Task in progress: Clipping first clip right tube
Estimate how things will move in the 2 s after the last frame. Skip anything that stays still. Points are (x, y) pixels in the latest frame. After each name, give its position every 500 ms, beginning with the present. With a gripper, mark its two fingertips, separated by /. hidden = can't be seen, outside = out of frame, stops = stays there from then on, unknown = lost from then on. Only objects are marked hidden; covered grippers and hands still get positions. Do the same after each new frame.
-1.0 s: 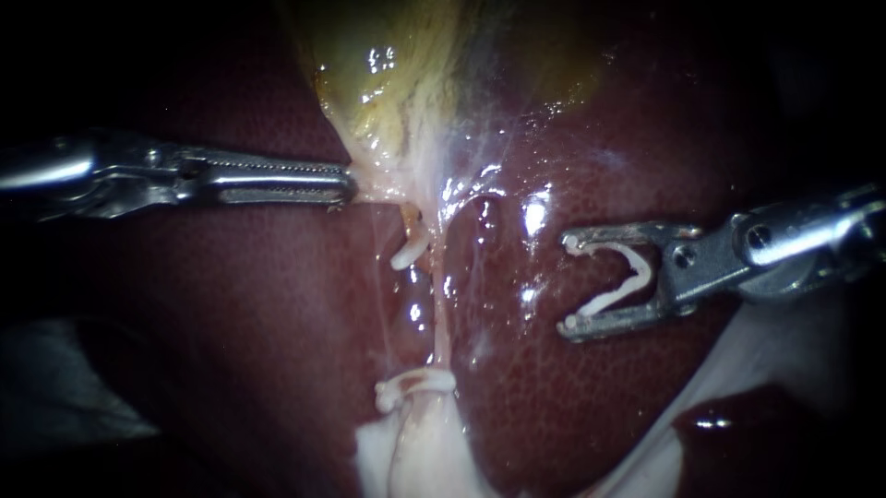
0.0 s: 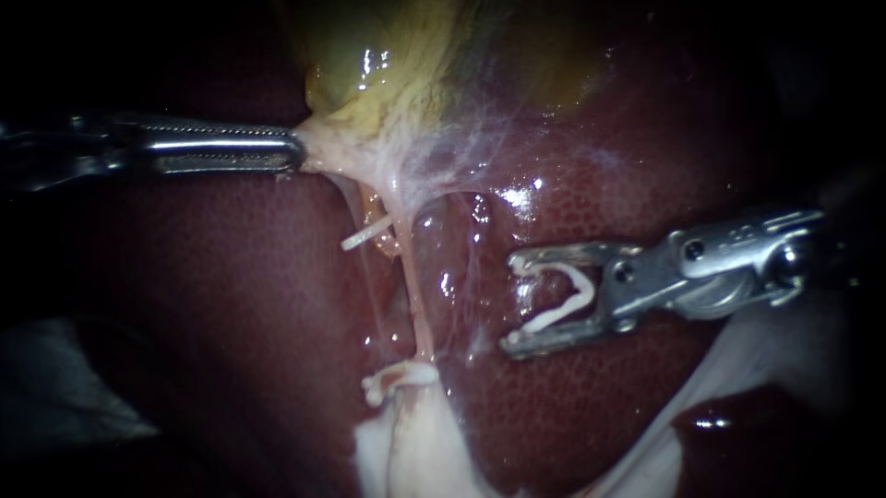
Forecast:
white surgical clip: (555, 297) (468, 310) (433, 331) (424, 357) (421, 360)
right gripper: (509, 260)/(504, 346) (432, 278)/(422, 351) (396, 306)/(388, 368) (379, 340)/(383, 396) (375, 355)/(378, 383)

